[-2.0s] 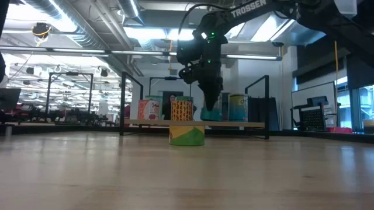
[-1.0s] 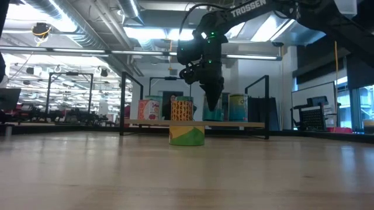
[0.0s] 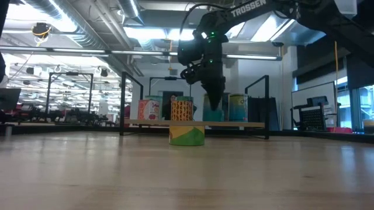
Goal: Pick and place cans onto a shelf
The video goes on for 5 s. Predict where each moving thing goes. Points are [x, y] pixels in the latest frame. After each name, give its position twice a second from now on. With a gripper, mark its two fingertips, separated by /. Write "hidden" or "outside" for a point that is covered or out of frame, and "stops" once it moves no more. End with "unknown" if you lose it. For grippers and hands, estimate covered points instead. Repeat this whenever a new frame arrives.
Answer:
short yellow and green can: [187, 135] [187, 135] [187, 135] [187, 135] [187, 135] [187, 135] [187, 135] [187, 135] [187, 135] [185, 135] [197, 103]
robot's left gripper: outside outside outside [143, 5]/[142, 1] [155, 38]/[155, 37] [173, 66]/[175, 63] [178, 117]/[178, 117] [187, 121]/[187, 121] [186, 121]/[186, 120] [184, 130]/[185, 129] [186, 129]/[186, 129]
robot's right gripper: [212, 114]/[213, 115] [208, 70]/[209, 72] outside outside outside stops

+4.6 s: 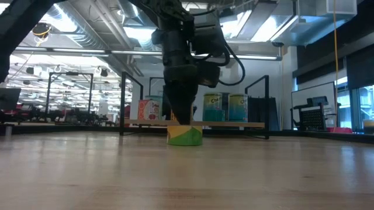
short yellow and green can: [185, 135] [200, 94] [216, 54] [227, 43] [234, 64] [237, 84] [237, 90] [239, 98] [239, 102] [240, 108] [243, 114]
robot's left gripper: [185, 131]/[185, 130] [189, 122]/[189, 122] [213, 47]/[213, 47] [218, 42]/[218, 42] [227, 64]/[227, 64] [230, 81]/[230, 81] [229, 89]/[229, 89] [231, 96]/[231, 96] [231, 102]/[231, 102] [231, 101]/[232, 101] [236, 109]/[237, 109]

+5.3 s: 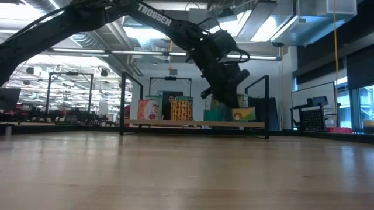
robot's left gripper: [238, 108]/[239, 108] [239, 106]/[239, 105] [238, 106]/[240, 105] [244, 60]/[246, 59] [208, 24]/[208, 24] outside outside stops
robot's right gripper: outside outside outside outside outside [255, 34]/[255, 34] [244, 96]/[244, 96] [241, 127]/[241, 127] [238, 125]/[238, 125] [240, 123]/[240, 123] [234, 106]/[234, 106]

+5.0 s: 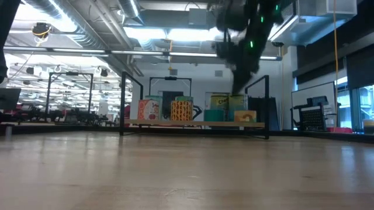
robot's left gripper: outside [168, 5]/[168, 5] [164, 8]/[164, 8] [161, 13]/[161, 13] stops
robot's right gripper: [234, 106]/[234, 106] [214, 41]/[215, 41] [213, 47]/[215, 50] [213, 81]/[215, 83] [210, 91]/[213, 92] [212, 95]/[215, 95] [213, 95]/[215, 96] [214, 100]/[216, 101] [214, 101]/[215, 101] [214, 100]/[214, 100] [212, 97]/[212, 97]

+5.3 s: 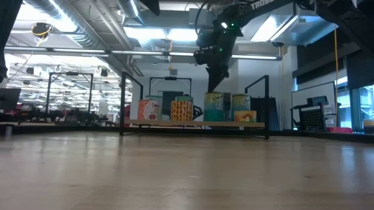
robot's right gripper: [210, 96]/[210, 96] [208, 95]/[208, 95] [208, 95]/[208, 95] [208, 95]/[208, 95] [208, 98]/[208, 98] [208, 98]/[209, 98] [208, 98]/[208, 98] [207, 98]/[207, 98] [207, 98]/[207, 98] [206, 95]/[207, 96] [214, 81]/[215, 81]

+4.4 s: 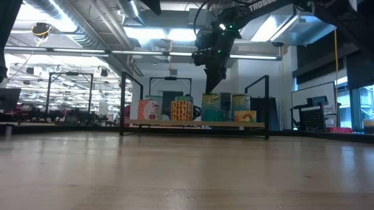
robot's left gripper: [160, 15]/[160, 15] [160, 15]/[160, 15] [159, 7]/[159, 7] outside outside outside outside outside outside outside [85, 4]/[85, 4]
robot's right gripper: [207, 97]/[207, 97] [214, 86]/[214, 86] [225, 54]/[226, 54] [260, 4]/[260, 5] outside outside outside outside outside [310, 15]/[310, 15] [287, 50]/[287, 50]

